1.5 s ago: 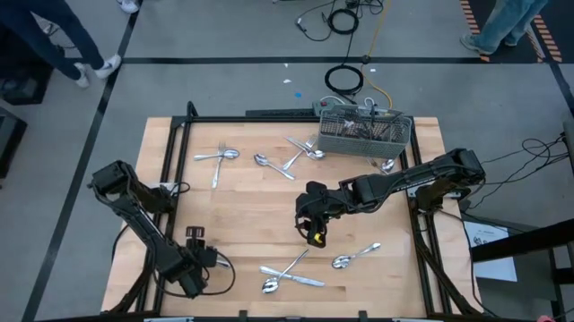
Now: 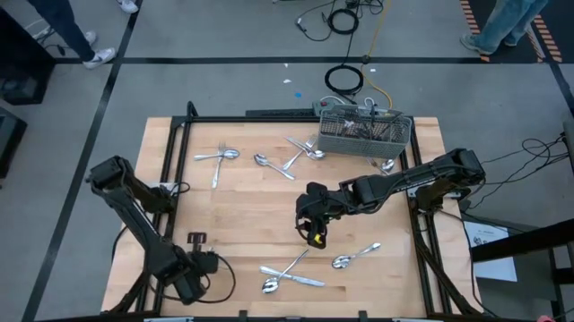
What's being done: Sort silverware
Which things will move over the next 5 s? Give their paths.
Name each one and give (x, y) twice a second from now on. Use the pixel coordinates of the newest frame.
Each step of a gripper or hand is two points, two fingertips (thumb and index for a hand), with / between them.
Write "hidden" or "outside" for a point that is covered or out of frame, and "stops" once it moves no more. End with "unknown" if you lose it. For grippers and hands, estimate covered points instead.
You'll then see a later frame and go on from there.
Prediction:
silver fork: (205, 258) (228, 233) (254, 225) (275, 218) (283, 215) (284, 215) (284, 215) (306, 207) (333, 177) (346, 141) (345, 123)
robot's left gripper: (207, 264)/(207, 265) (234, 229)/(234, 229) (256, 230)/(256, 230) (277, 222)/(277, 222) (283, 219)/(283, 219) (285, 219)/(285, 219) (286, 213)/(286, 213) (275, 187)/(276, 190) (252, 162)/(254, 168) (248, 179)/(250, 185) (249, 182)/(250, 188)
robot's right gripper: (296, 227)/(297, 219) (286, 234)/(284, 226) (281, 229)/(277, 221) (283, 218)/(280, 214) (284, 211)/(282, 208) (282, 211)/(280, 209) (282, 210)/(282, 210) (300, 211)/(300, 211) (333, 176)/(333, 176) (340, 131)/(340, 131) (336, 110)/(336, 110)

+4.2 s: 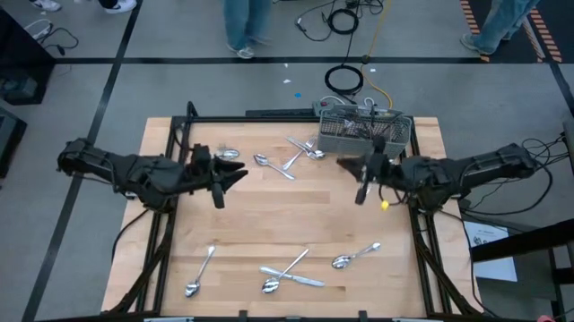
silver fork: (344, 164) (347, 126) (344, 121) (345, 124) stops
robot's left gripper: (245, 164)/(248, 170) (249, 183)/(250, 189) (249, 182)/(250, 188) (249, 183)/(250, 189) (249, 183)/(250, 189) (249, 185)/(250, 191) (249, 187)/(249, 193) (249, 202)/(249, 208) (224, 174)/(230, 175) (212, 160)/(219, 161) (216, 163)/(222, 164)
robot's right gripper: (337, 160)/(337, 160) (339, 118)/(339, 118) (336, 109)/(336, 109) (338, 111)/(338, 111) (339, 115)/(340, 115) (339, 116)/(340, 115) (341, 111)/(348, 107) (330, 122)/(334, 116) (322, 145)/(324, 138) stops

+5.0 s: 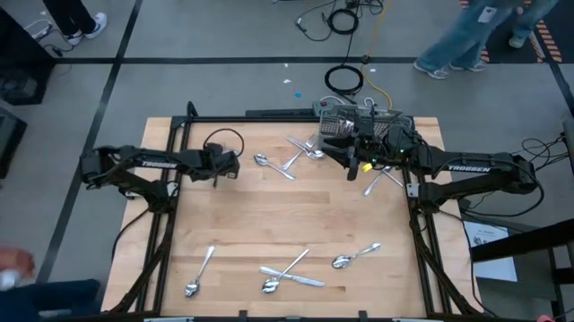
silver fork: (219, 165) (219, 165) (219, 165) (219, 165) (217, 174) (211, 178) (204, 183) (197, 188) (197, 188) (232, 183) (268, 177)
silver spoon: (218, 156) (218, 156) (218, 156) (218, 156) (217, 160) (209, 164) (204, 169) (204, 174) stops
robot's left gripper: (216, 163)/(222, 164) (218, 168)/(224, 168) (216, 169)/(219, 169) (217, 173)/(218, 173) (216, 182)/(217, 182) (208, 183)/(209, 184) (200, 191)/(200, 191) (189, 199)/(190, 199) (195, 197)/(196, 198) (263, 177)/(263, 178) (277, 176)/(275, 178)
robot's right gripper: (322, 148)/(324, 141) (322, 149)/(324, 142) (322, 149)/(323, 142) (321, 155)/(322, 147) (323, 163)/(322, 154) (325, 184)/(323, 175) (326, 190)/(324, 180) (328, 190)/(325, 179) (328, 188)/(325, 178) (321, 190)/(318, 180) (308, 181)/(306, 169)

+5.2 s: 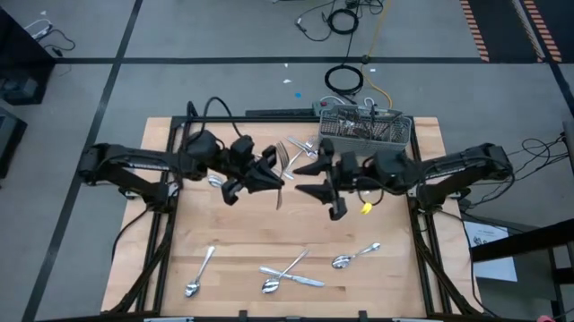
silver fork: (282, 175) (282, 185) (283, 189) (284, 189) (290, 188) (316, 153) (339, 120) (339, 121) (340, 126) stops
robot's left gripper: (283, 185)/(282, 186) (280, 201)/(278, 202) (284, 199)/(282, 200) (285, 197)/(283, 198) (287, 186)/(280, 192) (285, 167)/(285, 173) (278, 176)/(278, 183) (269, 176)/(270, 183) stops
robot's right gripper: (297, 184)/(295, 171) (281, 194)/(278, 181) (283, 194)/(279, 181) (282, 190)/(281, 186) (286, 189)/(286, 189) (316, 143)/(316, 143) (339, 106)/(339, 106) (342, 97)/(342, 97) (345, 106)/(345, 106) (346, 116)/(346, 116) (344, 119)/(350, 115)

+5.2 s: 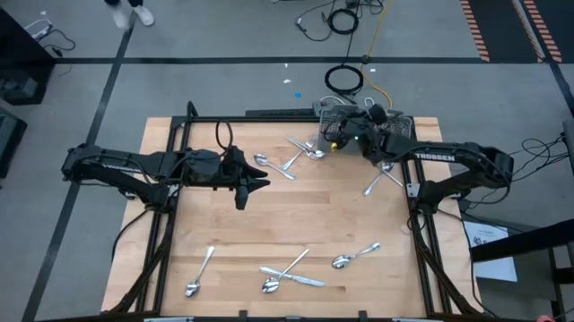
operator's hand: outside outside outside outside outside (275, 307)/(234, 312) (274, 299)/(232, 307) (271, 296)/(230, 305) stops
robot's left gripper: (268, 175)/(270, 182) (266, 175)/(268, 182) (256, 189)/(257, 197) (266, 179)/(266, 187) (286, 144)/(285, 152) (294, 142)/(292, 149) (293, 137)/(291, 144) (288, 140)/(287, 145) (291, 138)/(290, 143) (287, 138)/(286, 143) (282, 138)/(281, 142)
robot's right gripper: (343, 115)/(351, 111) (335, 101)/(346, 94) (307, 153)/(311, 142) (305, 188)/(307, 177) (311, 203)/(315, 192) (314, 210)/(318, 199) stops

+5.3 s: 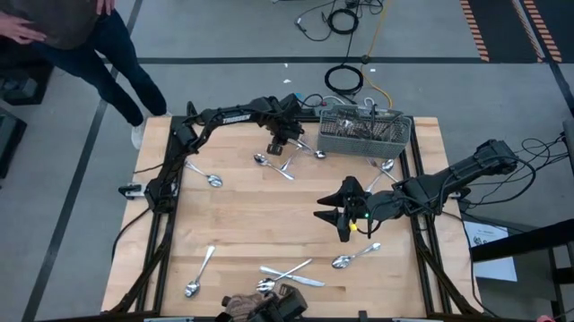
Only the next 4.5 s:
operator's hand: (268, 295)/(228, 303) (272, 296)/(234, 303) (268, 295)/(230, 307) (261, 293)/(225, 303) (257, 293)/(224, 302) (256, 297)/(224, 306) (256, 304)/(226, 310) (255, 316)/(234, 320) outside outside
robot's left gripper: (287, 138)/(286, 143) (294, 140)/(292, 145) (291, 142)/(290, 146) (284, 140)/(283, 145) (284, 141)/(283, 145) (283, 144)/(283, 145) (286, 143)/(285, 144) (288, 143)/(288, 143) (279, 142)/(279, 142) (298, 156)/(298, 156)
robot's right gripper: (315, 213)/(318, 202) (316, 217)/(319, 206) (316, 218)/(319, 207) (316, 218)/(319, 208) (316, 218)/(318, 208) (315, 218)/(318, 208) (315, 218)/(318, 208) (316, 212)/(319, 201) (321, 174)/(324, 161) (316, 170)/(319, 154)

